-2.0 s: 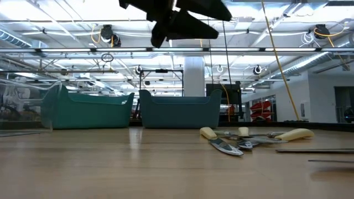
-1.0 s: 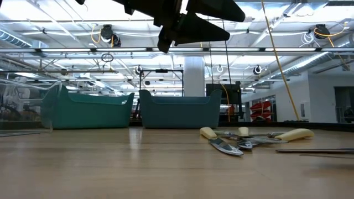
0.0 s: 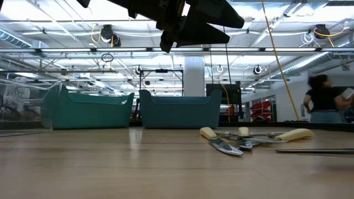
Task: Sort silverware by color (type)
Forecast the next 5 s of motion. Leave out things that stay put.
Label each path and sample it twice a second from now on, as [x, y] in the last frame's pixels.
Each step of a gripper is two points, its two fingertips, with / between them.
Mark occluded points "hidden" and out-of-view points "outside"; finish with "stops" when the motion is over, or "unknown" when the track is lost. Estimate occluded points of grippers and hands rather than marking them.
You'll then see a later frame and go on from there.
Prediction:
silver metal knife: [335, 156] hidden hidden hidden hidden hidden hidden [220, 12] [209, 49] [202, 68] hidden
robot's left gripper: [229, 37]/[242, 22] [229, 37]/[243, 21] outside [209, 0]/outside [191, 44]/[197, 36] [192, 36]/[198, 23] [192, 37]/[198, 23] [194, 45]/[202, 33] [197, 52]/[205, 42] stops
robot's right gripper: outside outside outside outside outside [288, 16]/[287, 16] [262, 15]/[261, 16] [229, 24]/[229, 24] [214, 56]/[215, 56] [213, 80]/[214, 80] [212, 80]/[214, 79]

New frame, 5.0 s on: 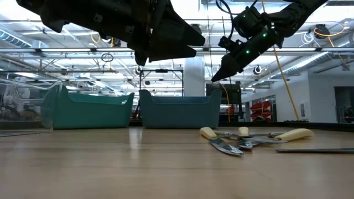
clear plastic bin: [22, 107] [22, 107] [22, 107] [22, 107] [23, 103] [24, 95] [25, 91] [25, 92] [27, 98] [27, 104] [28, 107]
robot's left gripper: [196, 51]/[204, 39] [196, 52]/[204, 40] [196, 54]/[204, 44] [198, 53]/[205, 43] [265, 46]/[283, 42] [345, 89]/outside [335, 105]/outside [343, 28]/outside outside outside outside
robot's right gripper: [212, 80]/[214, 80] [211, 65]/[213, 66] [244, 45]/[241, 49] [344, 47]/[329, 54] outside outside outside outside outside outside outside

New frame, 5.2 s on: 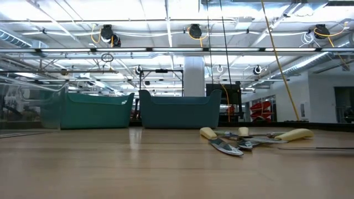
green-handled knife: [333, 149] [331, 131] [314, 92] [288, 64] [268, 54] [267, 38] [265, 27] [259, 23] [241, 1] [262, 4] [242, 20]
robot's left gripper: outside [239, 15]/[249, 7] [249, 10]/outside outside outside [206, 20]/[205, 30] [204, 25]/[204, 29] [190, 42]/[190, 42] [182, 12]/[182, 12] [184, 8]/[184, 8] [188, 11]/[189, 10]
robot's right gripper: outside outside outside outside outside/[353, 89] outside/[344, 73] outside/[341, 64] [338, 42]/[314, 53] outside [281, 9]/[270, 11] [254, 24]/[252, 23]

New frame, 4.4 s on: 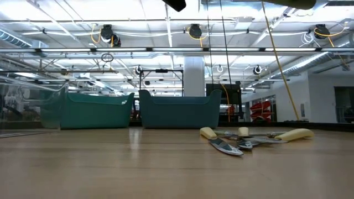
green-handled knife: [265, 1] [246, 17] [227, 33] [208, 49] [176, 43] [146, 39] [121, 45] [98, 55] [101, 77] [105, 108] [98, 109]
robot's left gripper: [184, 8]/[184, 8] [186, 10]/[186, 10] [162, 8]/[164, 14] outside outside outside outside outside outside outside [94, 1]/outside
robot's right gripper: [284, 2]/[272, 5] [262, 24]/[260, 24] [242, 46]/[241, 46] [247, 62]/[246, 62] [207, 45]/[206, 45] [172, 54]/[172, 54] [140, 52]/[141, 52] [117, 68]/[118, 67] [119, 78]/[121, 77] [127, 56]/[131, 55] [164, 20]/[162, 25]

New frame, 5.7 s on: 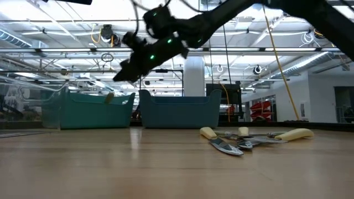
green-handled knife: [98, 109] [95, 110] [92, 110] [91, 109] [91, 109] [91, 109] [91, 109] [91, 109] [91, 109] [92, 110] hidden
robot's left gripper: [94, 2]/outside [94, 5]/[94, 2] [94, 11]/[95, 8] outside [96, 4]/[98, 1] [84, 35]/[84, 35] [85, 60]/[89, 63] [82, 80]/[86, 88] [76, 81]/[80, 91] [69, 88]/[72, 98] [74, 89]/[77, 99]
robot's right gripper: [115, 77]/[119, 75] [112, 99]/[116, 95] [99, 92]/[103, 88] [87, 74]/[93, 72] [102, 92]/[105, 89] [178, 66]/[174, 69] [219, 50]/[213, 53] [225, 60]/[218, 60] stops

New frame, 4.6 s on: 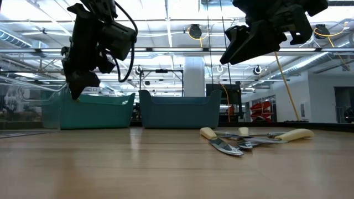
cream-handled knife: [220, 142] [220, 142] [220, 142] [220, 142] [220, 142] [220, 142] [218, 142] [212, 142] stops
green-handled knife: [251, 138] [251, 138] [251, 138] [251, 138] [251, 138] [250, 138] [241, 138] [212, 138] [211, 137] stops
robot's left gripper: [71, 89]/[74, 99] [74, 89]/[77, 99] [84, 82]/[89, 92] [154, 53]/[155, 58] [202, 74]/[194, 84] [222, 106]/[216, 112] [216, 129]/[209, 134] [179, 124]/[177, 126] [171, 111]/[169, 112] [174, 98]/[172, 98] [184, 96]/[182, 95]
robot's right gripper: [228, 62]/[220, 63] [227, 62]/[219, 61] [227, 62]/[219, 62] [239, 72]/[230, 72] [283, 89]/[272, 90] [290, 89]/[280, 88] [298, 85]/[286, 85] [266, 78]/[257, 78] [244, 60]/[238, 63] [238, 70]/[232, 72] [220, 110]/[216, 107]

